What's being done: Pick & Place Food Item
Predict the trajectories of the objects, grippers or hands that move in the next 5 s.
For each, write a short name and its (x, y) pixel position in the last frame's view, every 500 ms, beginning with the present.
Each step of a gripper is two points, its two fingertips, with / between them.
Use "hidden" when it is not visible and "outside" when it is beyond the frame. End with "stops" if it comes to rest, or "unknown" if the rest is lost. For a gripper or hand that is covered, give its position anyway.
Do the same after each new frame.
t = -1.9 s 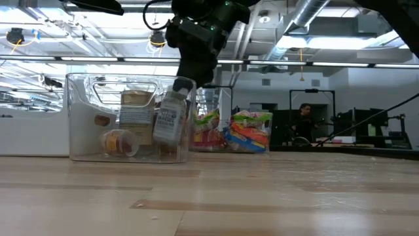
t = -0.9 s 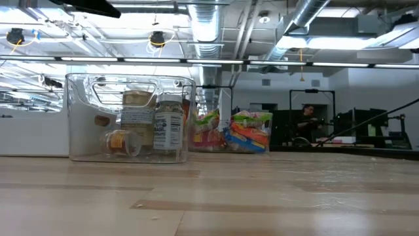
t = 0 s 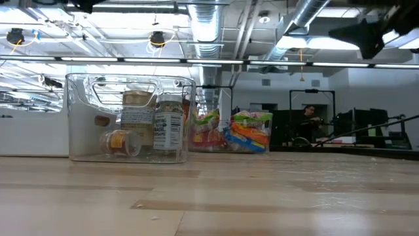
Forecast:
robot's left gripper: outside (121, 24)/(121, 24) (105, 28)/(105, 28) (108, 41)/(108, 41) (112, 55)/(112, 54) (114, 67)/(113, 66) (114, 70)/(113, 70) (114, 70)/(113, 69) (114, 70)/(113, 70) (114, 69)/(114, 69) (117, 29)/(116, 29)
robot's right gripper: outside/(329, 32) (333, 24)/(318, 51) (333, 25)/(318, 52) (328, 28)/(316, 53) (314, 48)/(303, 67) (330, 49)/(317, 67) (328, 56)/(318, 70) (330, 61)/(318, 78) stops

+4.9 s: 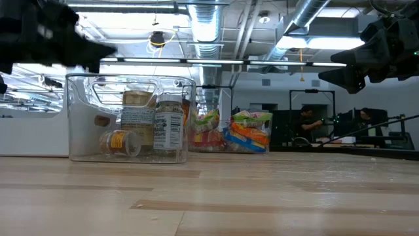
red food packet: hidden hidden hidden hidden hidden hidden hidden (141, 98) (173, 85) (192, 88) (197, 96)
robot's left gripper: (117, 55)/(116, 54) outside (140, 6)/(141, 6) (130, 59)/(139, 63) (113, 100)/(118, 100) (111, 130)/(116, 131) (119, 135)/(122, 136) (134, 102)/(134, 102) (167, 72)/(167, 72) (190, 76)/(190, 76) (197, 82)/(197, 81)

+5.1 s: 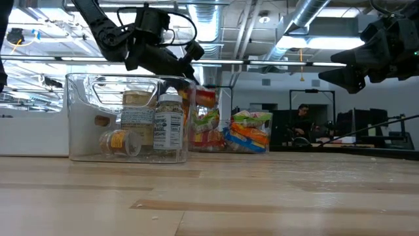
red food packet: (197, 97) (198, 97) (202, 110) (203, 110) (204, 111) (205, 113) stops
robot's left gripper: (198, 83)/(198, 83) (199, 83)/(199, 83) (198, 89)/(201, 86) (199, 77)/(204, 71) (185, 81)/(186, 81) (192, 99)/(192, 99) (202, 107)/(202, 107) (199, 91)/(199, 91) (201, 92)/(201, 92) (202, 108)/(202, 108) (200, 89)/(200, 89)

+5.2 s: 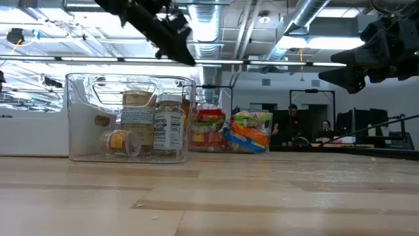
robot's left gripper: (195, 66)/(196, 66) (163, 45)/(163, 45) (144, 46)/(144, 46) (129, 53)/(129, 53) (121, 48)/(121, 48) (113, 50)/(113, 50) (107, 53)/(107, 53) (108, 58)/(108, 58) (111, 65)/(111, 65) (111, 71)/(111, 71) (111, 71)/(111, 71)
robot's right gripper: (329, 62)/(317, 78) (329, 62)/(317, 78) (329, 62)/(317, 78) (329, 62)/(317, 78) (329, 62)/(317, 78) (329, 62)/(317, 78) (329, 62)/(317, 78) (329, 62)/(317, 78) (329, 62)/(317, 78) (335, 60)/(319, 77) (343, 56)/(323, 74)

